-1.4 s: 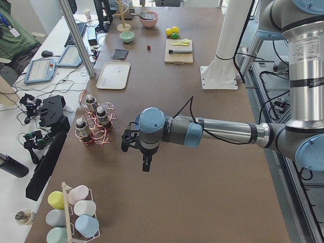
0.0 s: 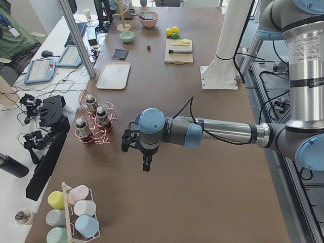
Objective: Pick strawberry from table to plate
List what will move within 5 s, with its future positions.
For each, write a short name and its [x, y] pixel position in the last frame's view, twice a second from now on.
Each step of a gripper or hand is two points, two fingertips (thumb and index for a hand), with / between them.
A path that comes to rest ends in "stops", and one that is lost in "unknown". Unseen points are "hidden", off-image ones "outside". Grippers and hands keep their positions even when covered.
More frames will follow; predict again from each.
robot's left gripper: [146, 167]/[149, 149] [147, 168]/[149, 150] [147, 168]/[149, 150] [147, 169]/[149, 151] [147, 169]/[149, 151] [147, 169]/[149, 150] [145, 168]/[148, 149] [145, 167]/[148, 149] [146, 168]/[149, 150] [143, 167]/[146, 149] [139, 164]/[143, 146]

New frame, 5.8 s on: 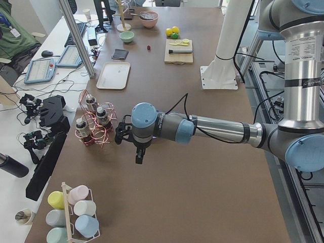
blue plate: [152, 124] [152, 124] [152, 124] [152, 124] [152, 124] [152, 124] [152, 124] [152, 124] [149, 113] [144, 100] [143, 87]
robot's left gripper: [140, 161]/[143, 143] [135, 150]/[138, 132] [129, 145]/[134, 129] [127, 144]/[133, 129] [131, 140]/[135, 126] [135, 141]/[138, 127] [140, 143]/[143, 130] [141, 142]/[144, 131] [144, 136]/[144, 135] [140, 123]/[140, 123] [137, 102]/[137, 102]
robot's right gripper: [163, 7]/[163, 3] [160, 6]/[160, 2] [155, 8]/[154, 5] [152, 12]/[151, 8] [151, 15]/[151, 12] stops

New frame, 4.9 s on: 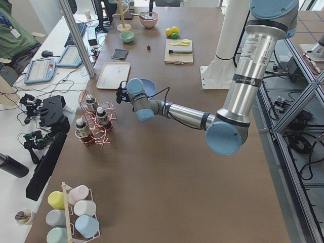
blue plate: [141, 90] [151, 78] [159, 73] [165, 73] stops
robot's left gripper: [136, 107]/[136, 106] [148, 87]/[148, 87] [162, 81]/[162, 80] [166, 82]/[166, 81] [163, 85]/[163, 81] [161, 87]/[161, 77] [160, 87]/[161, 77] [158, 87]/[160, 77] [157, 88]/[158, 77] [144, 89]/[147, 79] [127, 92]/[133, 83]
robot's right gripper: [151, 18]/[151, 15] [150, 23]/[150, 20] [146, 33]/[147, 28] [144, 40]/[145, 36] [145, 43]/[146, 38] [147, 46]/[148, 41] [149, 49]/[149, 44] [148, 50]/[148, 46] [146, 47]/[146, 45] [142, 43]/[143, 41] [142, 48]/[143, 47]

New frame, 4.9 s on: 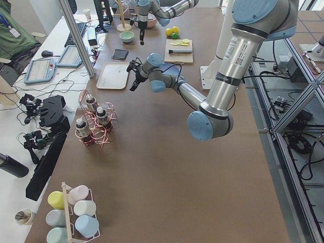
human hand on the left: outside outside outside [53, 30]/[56, 32] [55, 30]/[58, 32] [56, 29]/[59, 31] [58, 29]/[61, 31] [75, 27]/[78, 29] [88, 25]/[90, 27] [83, 24]/[85, 25] [77, 23]/[80, 24]
human hand on the right: outside outside outside [48, 36]/[47, 41] [50, 36]/[50, 40] [52, 35]/[53, 39] [55, 33]/[57, 38] [53, 35]/[54, 38] [51, 36]/[53, 38] outside outside
robot's left gripper: [130, 91]/[135, 82] [121, 104]/[128, 95] [123, 126]/[130, 115] [123, 138]/[130, 126] [120, 141]/[128, 129] [120, 141]/[128, 129] [119, 142]/[128, 129] [116, 158]/[126, 144] [120, 180]/[130, 162] [126, 183]/[134, 164] [127, 183]/[134, 165]
robot's right gripper: [142, 46]/[142, 45] [148, 55]/[148, 54] [162, 64]/[162, 62] [164, 73]/[164, 70] [164, 75]/[164, 73] [165, 76]/[165, 71] [162, 67]/[163, 61] [155, 40]/[155, 34] [153, 16]/[152, 11] [157, 4]/outside outside

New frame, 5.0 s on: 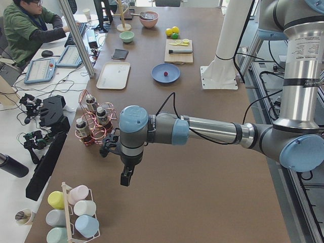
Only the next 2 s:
human hand on the left: [77, 23]/[80, 24] [68, 26]/[71, 27] [62, 27]/[65, 29] stops

